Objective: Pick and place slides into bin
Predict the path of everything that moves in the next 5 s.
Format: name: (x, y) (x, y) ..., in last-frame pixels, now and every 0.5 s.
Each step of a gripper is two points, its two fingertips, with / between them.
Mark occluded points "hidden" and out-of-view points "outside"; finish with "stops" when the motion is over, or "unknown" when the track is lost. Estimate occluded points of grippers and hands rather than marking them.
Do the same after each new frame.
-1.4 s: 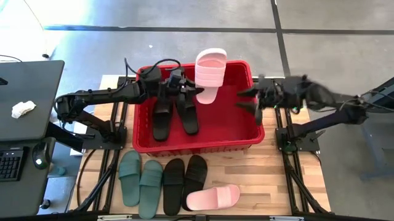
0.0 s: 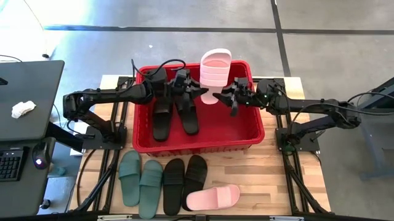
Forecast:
pink slide: (215, 76) (218, 75) (221, 74) (222, 77) (217, 87) (213, 98) (209, 104) (207, 105) (209, 109) (217, 111) (217, 111)
left gripper: (209, 90)/(207, 87) (202, 95)/(203, 89) (194, 99)/(198, 90) (188, 102)/(194, 91) (183, 103)/(189, 92) (178, 103)/(184, 93) (176, 104)/(182, 93) stops
right gripper: (212, 95)/(220, 90) (217, 94)/(223, 91) (221, 94)/(225, 92) (222, 95)/(224, 94) (217, 99)/(218, 97) (211, 102)/(213, 100) (207, 104)/(209, 101) (206, 104)/(207, 102) (206, 107)/(208, 104) (208, 109)/(211, 106) (208, 110)/(210, 107)

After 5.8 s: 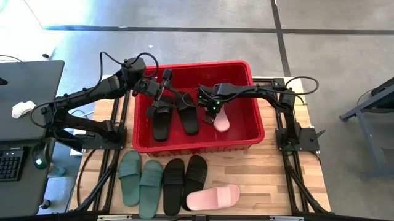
left gripper: (175, 106)/(182, 96) (177, 106)/(183, 96) (175, 107)/(182, 97) (172, 107)/(179, 96) (169, 106)/(175, 94) (169, 106)/(175, 94) (169, 106)/(175, 94) (169, 106)/(175, 94) (169, 106)/(175, 95) (168, 115)/(174, 105) (168, 134)/(174, 124)
right gripper: (207, 120)/(209, 117) (206, 116)/(208, 113) (204, 113)/(206, 110) (203, 113)/(204, 110) (203, 115)/(204, 112) (198, 120)/(199, 117) (193, 120)/(194, 117) (194, 112)/(195, 109) (200, 102)/(201, 99) (219, 130)/(221, 126) (245, 176)/(246, 171)

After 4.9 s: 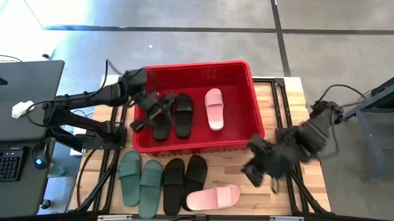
pink slide: (213, 198) (213, 198) (213, 198) (213, 198) (213, 198) (212, 198) (209, 197) (210, 194) (213, 184) (214, 145) (215, 106)
left gripper: (167, 126)/(173, 118) (168, 162)/(178, 151) (183, 175)/(195, 163) (186, 177)/(197, 165) (185, 177)/(197, 165) (185, 177)/(197, 165) (185, 176)/(197, 165) (184, 174)/(196, 162) (183, 165)/(194, 155) (183, 142)/(190, 130) (183, 118)/(186, 106)
right gripper: (241, 171)/(243, 168) (259, 194)/(259, 187) (238, 206)/(243, 198) (230, 199)/(236, 195) (230, 195)/(235, 194) (227, 197)/(232, 195) (223, 197)/(227, 195) (223, 194)/(226, 193) (225, 184)/(228, 183) (228, 148)/(231, 146) (232, 112)/(234, 110)

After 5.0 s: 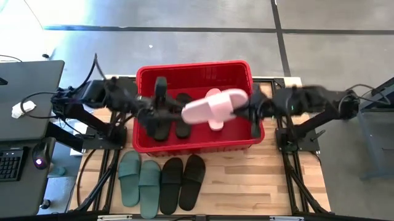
pink slide: (215, 106) (225, 91) (231, 93) (233, 94) (235, 102) (237, 109) (235, 107) (232, 105) stops
left gripper: (183, 118)/(186, 106) (182, 83)/(187, 71) (184, 84)/(190, 73) (186, 90)/(193, 82) (189, 90)/(196, 81) (192, 89)/(199, 81) (192, 89)/(199, 81) (192, 88)/(198, 80) (190, 88)/(197, 80) (187, 88)/(194, 81) (178, 92)/(186, 86)
right gripper: (232, 112)/(234, 110) (235, 91)/(237, 88) (238, 89)/(240, 86) (239, 90)/(241, 87) (238, 95)/(240, 92) (238, 100)/(240, 98) (236, 99)/(239, 96) (235, 97)/(238, 95) (233, 97)/(237, 94) (230, 97)/(236, 95) (228, 93)/(234, 92)

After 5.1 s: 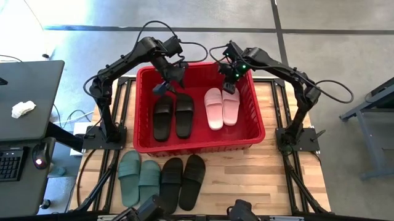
black slide: (171, 186) (171, 186) (171, 186) (171, 186) (171, 186) (171, 186) (171, 186) (171, 186) (172, 185) (172, 189) (175, 204)
left gripper: (176, 93)/(184, 88) (171, 101)/(180, 96) (167, 123)/(177, 120) (154, 150)/(164, 150) (148, 176)/(157, 175) (156, 192)/(164, 189) (162, 195)/(170, 190) (165, 194)/(172, 189) (167, 192)/(173, 189) (168, 193)/(172, 192) (170, 205)/(173, 203)
right gripper: (227, 92)/(234, 91) (228, 83)/(235, 87) (232, 87)/(234, 83) (234, 96)/(235, 90) (233, 108)/(234, 102) (236, 118)/(237, 112) stops

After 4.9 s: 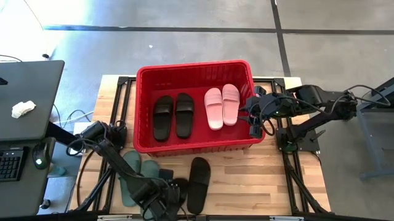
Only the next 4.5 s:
black slide: (173, 201) (183, 214) (196, 166) (198, 120) (196, 90) (205, 87) (211, 89) stops
left gripper: (168, 203)/(172, 201) (176, 210)/(179, 207) (186, 164)/(188, 160) (188, 121)/(190, 118) (188, 92)/(190, 90) (197, 89)/(200, 87) (203, 90)/(205, 88) (203, 91)/(206, 89) (203, 91)/(206, 88) (198, 90)/(206, 87)
right gripper: (237, 117)/(238, 110) (241, 123)/(240, 115) (242, 122)/(243, 115) (236, 100)/(238, 95) (223, 66)/(226, 64) (220, 62)/(225, 60) (222, 60)/(228, 60) (220, 75)/(225, 70) (220, 74)/(223, 71) (220, 73)/(222, 71)

